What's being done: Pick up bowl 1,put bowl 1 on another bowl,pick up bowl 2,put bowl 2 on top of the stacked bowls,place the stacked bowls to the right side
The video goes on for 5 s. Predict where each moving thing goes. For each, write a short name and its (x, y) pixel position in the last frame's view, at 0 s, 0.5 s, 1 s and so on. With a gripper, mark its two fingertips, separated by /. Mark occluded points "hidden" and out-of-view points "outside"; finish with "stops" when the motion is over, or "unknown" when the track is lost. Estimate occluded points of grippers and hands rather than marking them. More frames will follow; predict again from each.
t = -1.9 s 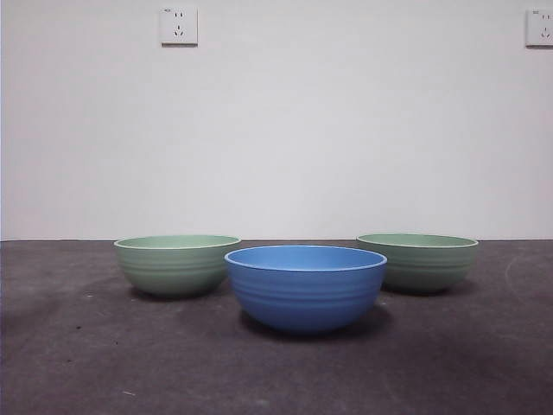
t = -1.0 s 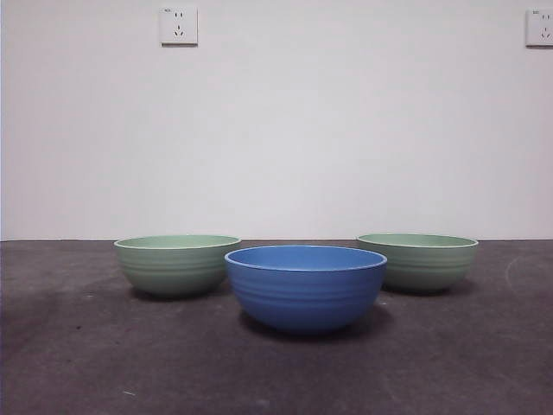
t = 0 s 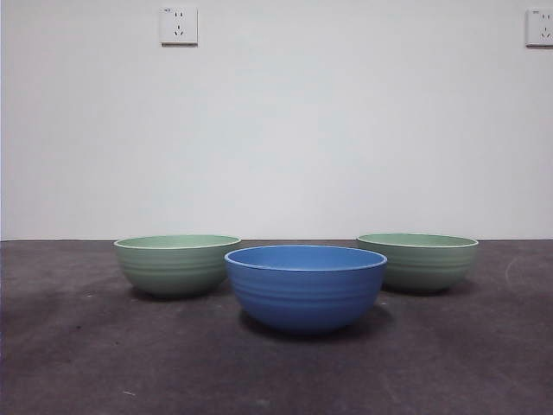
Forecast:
green bowl: (417, 263) (417, 263) (417, 263) (417, 263) (420, 262) (417, 237) (326, 191) (312, 265) (305, 270) stops
right black gripper: outside (522, 52)/(551, 82) (477, 153)/(542, 182) (452, 223)/(517, 246) (465, 249)/(482, 257) (465, 232)/(479, 235) (376, 182)/(390, 186) (362, 243)/(377, 246) (345, 215)/(377, 222) outside outside
left black gripper: outside outside outside outside outside outside outside outside outside (94, 227)/(158, 212) (102, 243)/(144, 232)

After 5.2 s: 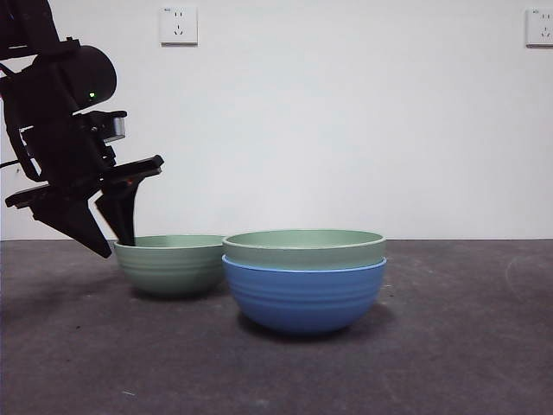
green bowl: (304, 270) (304, 270) (304, 270) (304, 270) (304, 270) (304, 270) (304, 270) (300, 268) (344, 243) (418, 225) (458, 246)
green bowl: (177, 265) (187, 219) (249, 169) (303, 235) (304, 248) (303, 249) (303, 249) (300, 246) (345, 221) (419, 206) (459, 228)
blue bowl: (304, 291) (304, 291) (304, 291) (304, 291) (304, 291) (304, 291) (304, 291) (299, 291) (342, 264) (417, 245) (458, 265)
right black gripper: outside outside outside outside outside (385, 103)/(457, 133) (359, 187)/(429, 215) (343, 258)/(389, 276) (391, 235)/(416, 247) (460, 222)/(483, 233) (495, 248)/(521, 263)
left black gripper: (108, 257)/(132, 250) (131, 210)/(140, 207) (190, 152)/(201, 150) (243, 212)/(253, 211) (236, 215)/(262, 212) (204, 111)/(243, 99) outside outside outside outside outside

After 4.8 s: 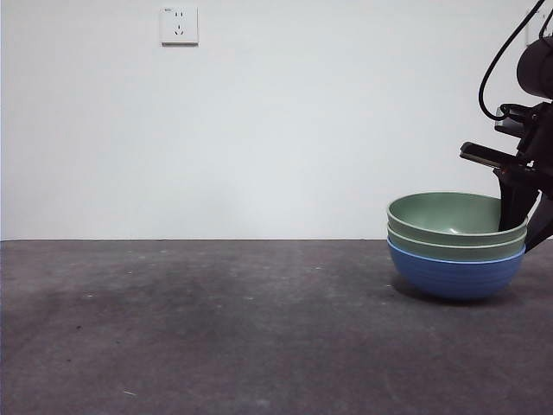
right black gripper: (499, 244)/(521, 255) (490, 254)/(520, 274) (489, 210)/(523, 221) outside outside outside outside outside outside outside outside

